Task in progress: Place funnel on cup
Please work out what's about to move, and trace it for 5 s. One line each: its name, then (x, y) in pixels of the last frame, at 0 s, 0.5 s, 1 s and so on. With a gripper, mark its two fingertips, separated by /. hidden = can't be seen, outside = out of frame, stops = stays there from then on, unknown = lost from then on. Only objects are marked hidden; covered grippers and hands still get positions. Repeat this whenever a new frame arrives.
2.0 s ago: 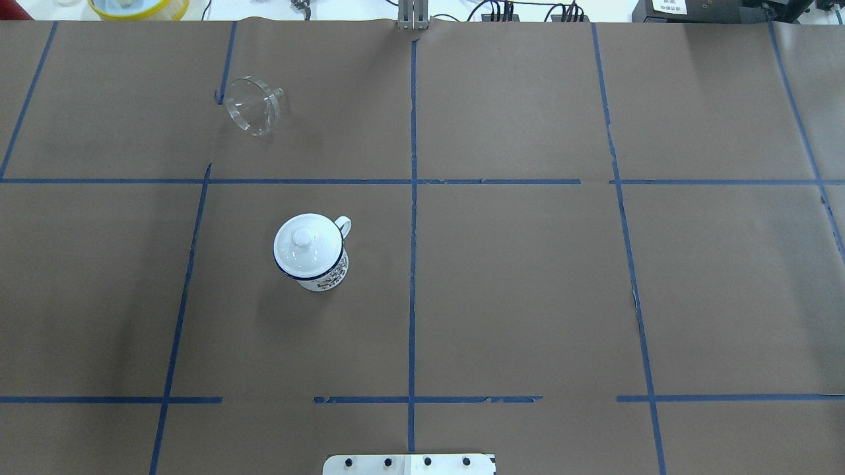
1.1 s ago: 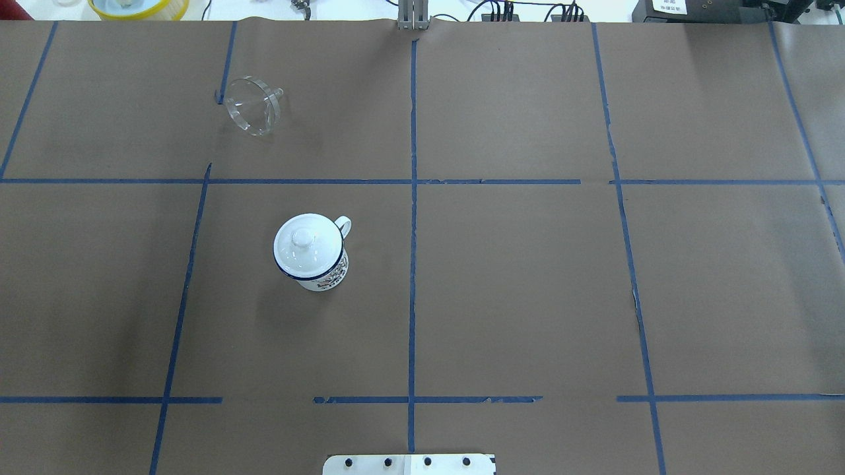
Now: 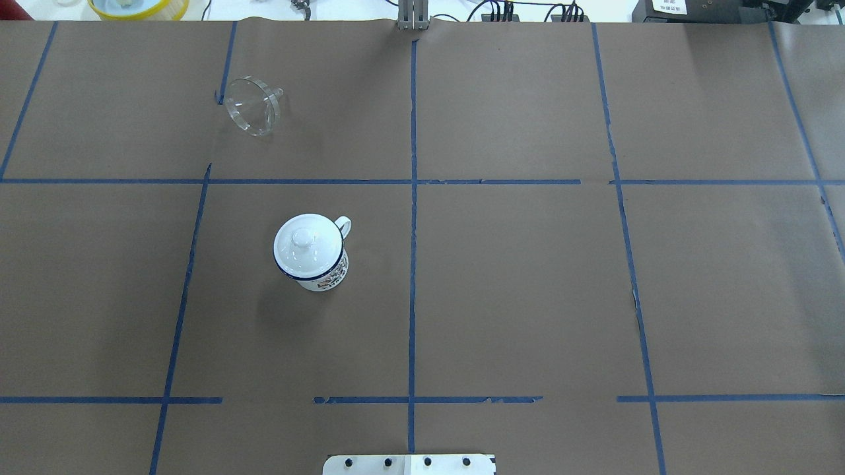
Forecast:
white round lid with knob: (308, 245) (308, 245) (308, 245) (308, 245) (308, 245) (308, 245) (308, 245) (308, 245) (307, 245) (298, 238) (250, 200)
robot's left gripper: outside (42, 88)/(103, 105) (147, 129)/(206, 138) (225, 195)/(284, 196) (262, 227)/(318, 227) (275, 234)/(322, 234) (284, 235)/(319, 235) (288, 234)/(318, 234) (293, 234)/(316, 234) (285, 227)/(307, 227) (232, 184)/(256, 186)

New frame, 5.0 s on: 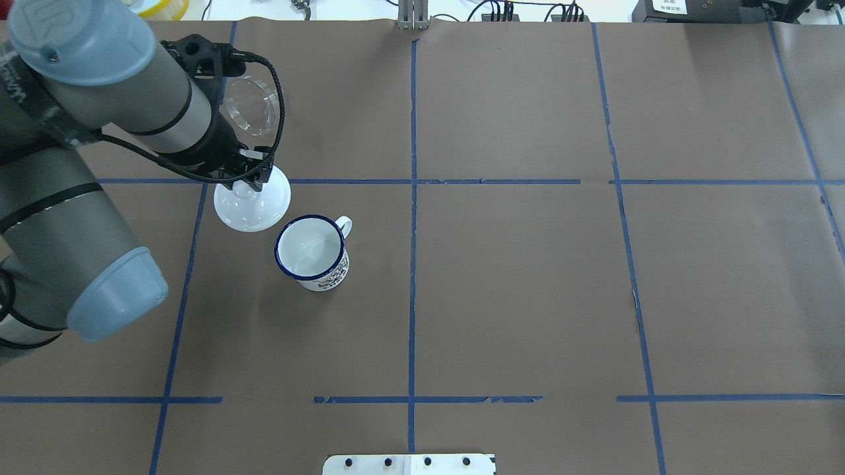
white round lid with knob: (252, 199) (215, 212) (217, 230) (229, 245) (223, 248) stops
robot's left gripper: (236, 185)/(259, 187) (196, 197)/(218, 199) (199, 219)/(219, 220) (214, 235)/(233, 235) (209, 238)/(228, 238) (203, 238)/(230, 240) (192, 220)/(243, 224) (214, 185)/(264, 177) (225, 146)/(268, 130) (229, 123)/(263, 97) (241, 122)/(266, 89)

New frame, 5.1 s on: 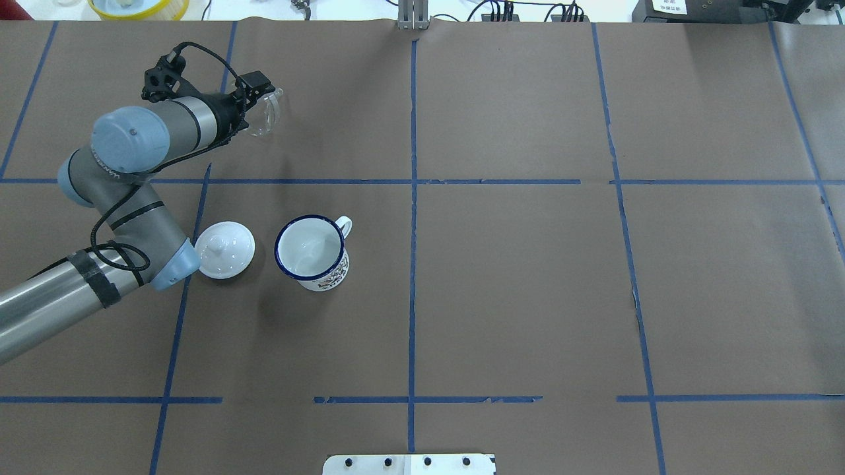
clear glass funnel: (253, 106) (257, 107) (255, 109) (247, 99) (237, 76) (229, 64) (224, 108) (218, 151) (236, 180) (267, 200) hidden
robot's left gripper: (245, 120)/(270, 87) (253, 110)/(277, 78) (257, 96)/(269, 79) (257, 74)/(259, 72) (249, 32)/(250, 30) (242, 24)/(245, 22) (211, 50)/(215, 48) (240, 134)/(244, 133) (281, 187)/(285, 188) (304, 201)/(308, 202) (321, 204)/(324, 205)

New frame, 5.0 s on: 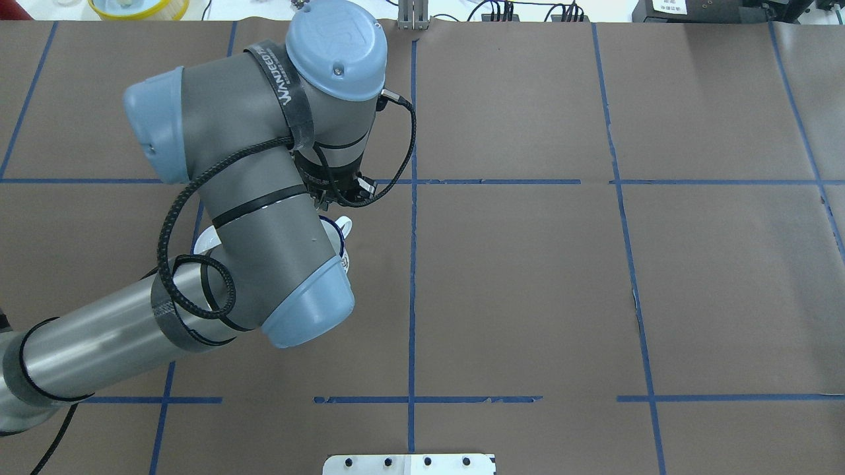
robot's left gripper: (320, 203)/(323, 204) (330, 227)/(334, 228) (335, 241)/(338, 243) (323, 241)/(343, 249) (298, 214)/(353, 235) (260, 140)/(321, 157) (128, 83)/(183, 95) outside/(22, 85) outside outside outside

